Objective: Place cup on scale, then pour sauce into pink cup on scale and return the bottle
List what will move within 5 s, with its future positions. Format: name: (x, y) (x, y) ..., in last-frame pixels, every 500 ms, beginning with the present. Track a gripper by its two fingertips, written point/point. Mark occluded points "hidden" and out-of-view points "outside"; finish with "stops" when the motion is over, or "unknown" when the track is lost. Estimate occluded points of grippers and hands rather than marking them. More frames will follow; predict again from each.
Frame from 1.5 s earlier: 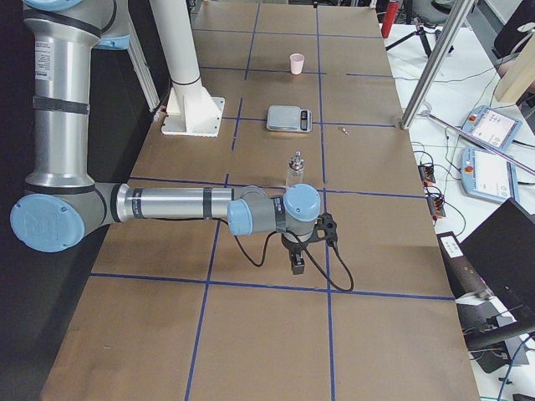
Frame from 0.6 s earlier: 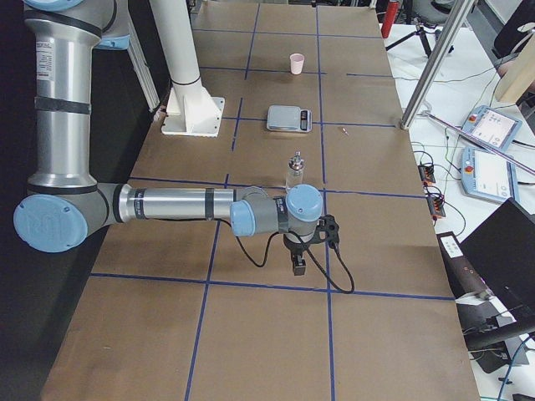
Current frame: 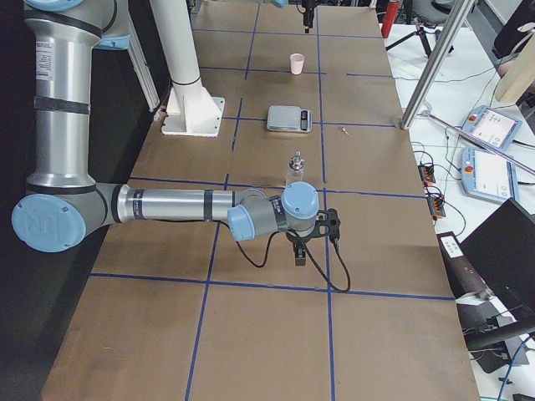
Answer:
pink cup: (297, 63) (297, 63) (297, 63) (298, 64) (301, 66) (297, 79) (291, 93) (287, 104) stops
robot's left gripper: (310, 29)/(306, 34) (302, 45)/(300, 51) (299, 51)/(297, 57) (295, 59)/(294, 64) (299, 63)/(298, 63) (306, 67)/(306, 68) (290, 91)/(290, 92) (285, 101)/(285, 102) (285, 104)/(285, 104) (283, 97)/(284, 102) (286, 82)/(288, 88)
robot's right gripper: (297, 231)/(299, 258) (301, 230)/(304, 258) (301, 232)/(304, 259) (301, 232)/(304, 259) (305, 226)/(309, 253) (307, 213)/(314, 238) (307, 199)/(315, 223) (305, 193)/(313, 218) (302, 190)/(310, 215) (300, 183)/(308, 207) (291, 172)/(299, 195)

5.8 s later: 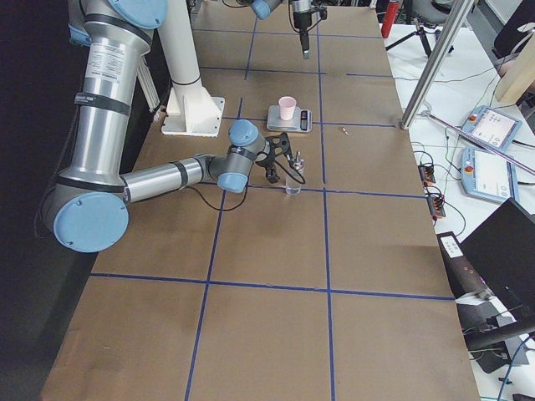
clear glass sauce bottle: (294, 175) (294, 175) (294, 175) (294, 175) (294, 175) (294, 175) (294, 175) (295, 174) (298, 167) (301, 161) (304, 154)
robot's left gripper: (304, 56)/(306, 60) (315, 43)/(315, 49) (321, 32)/(319, 39) (327, 20)/(323, 27) (328, 16)/(324, 24) stops
robot's right gripper: (273, 157)/(277, 178) (271, 162)/(274, 181) (278, 159)/(280, 176) (288, 164)/(287, 182) (293, 165)/(292, 183) (294, 168)/(293, 186) (295, 172)/(294, 189) (297, 175)/(296, 191) (300, 172)/(300, 183) (303, 163)/(305, 173) (306, 157)/(310, 165)

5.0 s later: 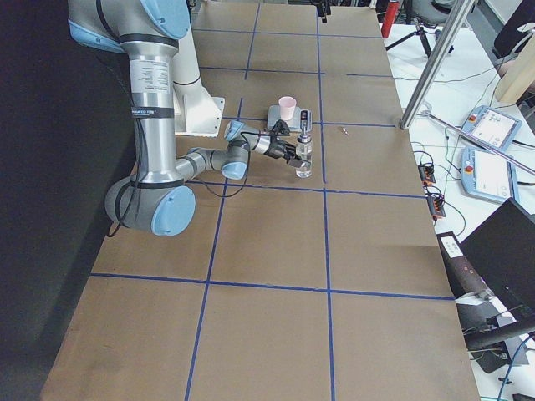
clear glass sauce bottle: (304, 155) (308, 142) (311, 131) (308, 121) (304, 119) (300, 118) (301, 117) (301, 116) (302, 115) (300, 114) (296, 112)
robot's right gripper: (306, 157)/(310, 165) (310, 151)/(315, 154) (313, 141)/(318, 139) (309, 132)/(314, 126) (302, 128)/(307, 120) (300, 128)/(306, 118) (303, 125)/(308, 114) (305, 125)/(310, 112) (305, 125)/(310, 112) (305, 124)/(310, 112) (301, 125)/(305, 116)

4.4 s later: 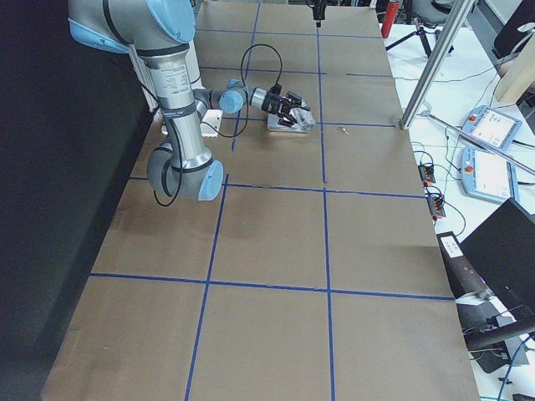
clear glass sauce bottle: (301, 114) (297, 113) (294, 112) (295, 128) (297, 143) (296, 154) (295, 165) (293, 166) (291, 166) stops
robot's left gripper: (322, 20)/(318, 27) (323, 20)/(319, 27) (324, 19)/(320, 26) (326, 17)/(322, 24) (327, 16)/(323, 23) (326, 16)/(322, 23) (324, 16)/(320, 23) (325, 8)/(320, 15) stops
robot's right gripper: (305, 124)/(310, 112) (302, 125)/(306, 115) (296, 123)/(299, 120) (296, 128)/(298, 133) (300, 147)/(300, 157) (300, 160)/(299, 171) (299, 167)/(297, 178) (296, 168)/(295, 179) (294, 168)/(293, 179) (292, 168)/(291, 179) (287, 163)/(286, 178)

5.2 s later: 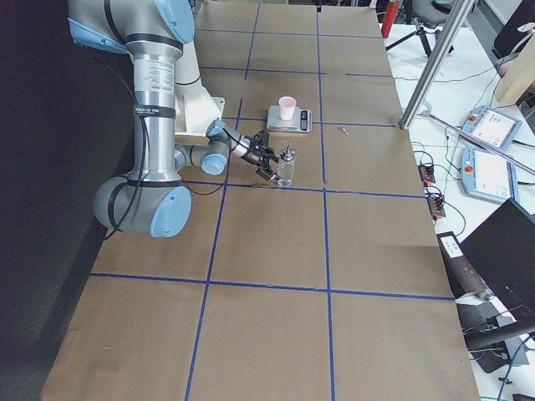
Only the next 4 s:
robot's left gripper: (323, 5)/(319, 12) (323, 5)/(319, 12) (323, 5)/(318, 12) (318, 3)/(313, 11) outside/(311, 5) outside stops
robot's right gripper: (281, 164)/(280, 179) (264, 169)/(263, 185) (253, 175)/(252, 192) (260, 187)/(261, 206) (280, 208)/(280, 231) (291, 237)/(290, 264) (284, 251)/(279, 279) stops

